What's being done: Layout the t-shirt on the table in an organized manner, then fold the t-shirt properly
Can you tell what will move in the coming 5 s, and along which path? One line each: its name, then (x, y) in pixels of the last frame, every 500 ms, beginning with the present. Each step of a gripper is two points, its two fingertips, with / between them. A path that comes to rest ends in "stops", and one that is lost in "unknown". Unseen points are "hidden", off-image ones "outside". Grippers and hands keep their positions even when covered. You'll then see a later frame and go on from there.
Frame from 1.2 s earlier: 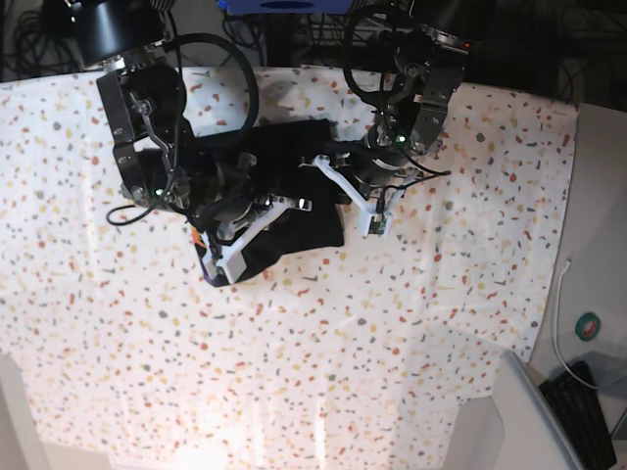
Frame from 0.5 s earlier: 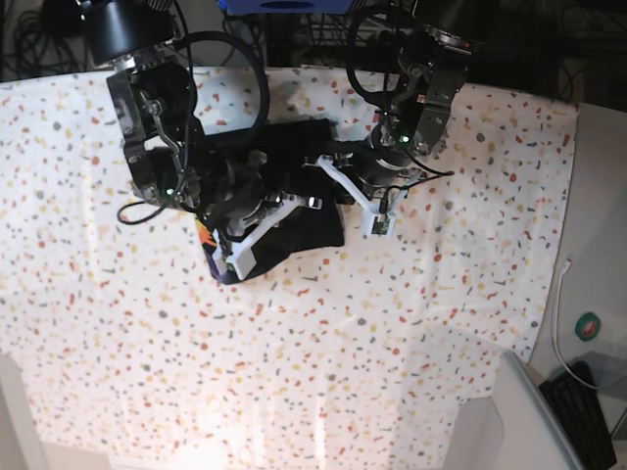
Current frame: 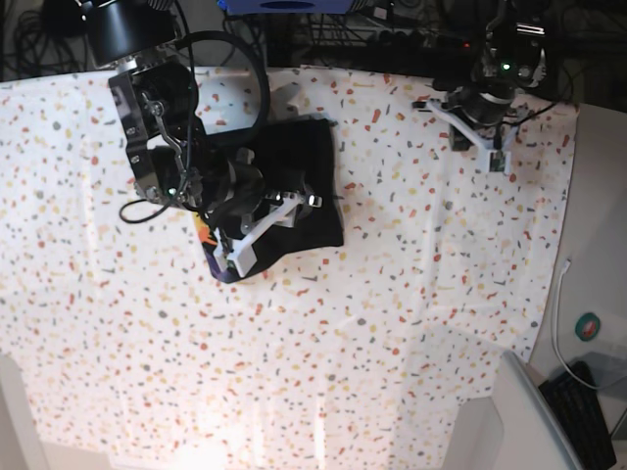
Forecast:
black t-shirt with sun print: (265, 196) (269, 194) (270, 194) (273, 195) (279, 198) (279, 198) (279, 198) (277, 195) (309, 200) (273, 192) (249, 184)
robot's left gripper: (454, 150)/(454, 150) (497, 142)/(497, 142) (530, 132)/(530, 132) (524, 132)/(524, 132) (518, 136)/(518, 136) (466, 177)/(465, 177) (373, 201)/(323, 210) (323, 189)/(283, 197) (351, 198)/(344, 196) (284, 227)/(283, 219) (241, 218)/(241, 209)
robot's right gripper: (303, 215)/(275, 208) (361, 208)/(332, 209) (255, 247)/(254, 247) (284, 223)/(284, 223) (320, 267)/(319, 267) (293, 237)/(293, 237) (176, 223)/(176, 223) (125, 229)/(125, 229) (61, 234)/(61, 233) (65, 216)/(65, 215) (65, 198)/(65, 198)

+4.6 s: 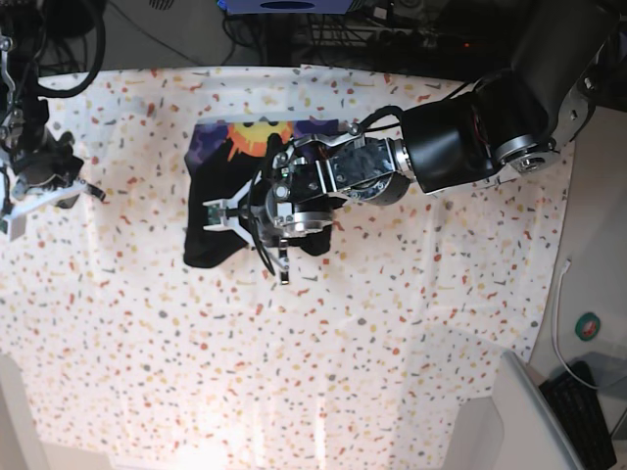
black t-shirt with sun print: (261, 190) (247, 182) (238, 182) (238, 189) (239, 188) (240, 184) (241, 183) stops
robot's left gripper: (266, 228)/(266, 219) (241, 218)/(241, 209) (242, 224)/(241, 207) (262, 313)/(242, 248) (281, 206)/(281, 206) (296, 148)/(296, 148) (286, 176)/(285, 176) (291, 161)/(291, 161) (399, 40)/(399, 40) outside outside
robot's right gripper: (66, 209)/(65, 209) (65, 199)/(65, 199) (65, 203)/(64, 202) (67, 202)/(67, 202) (157, 159)/(157, 159) (190, 122)/(189, 122) (191, 146)/(191, 146) (185, 135)/(185, 135) outside outside outside

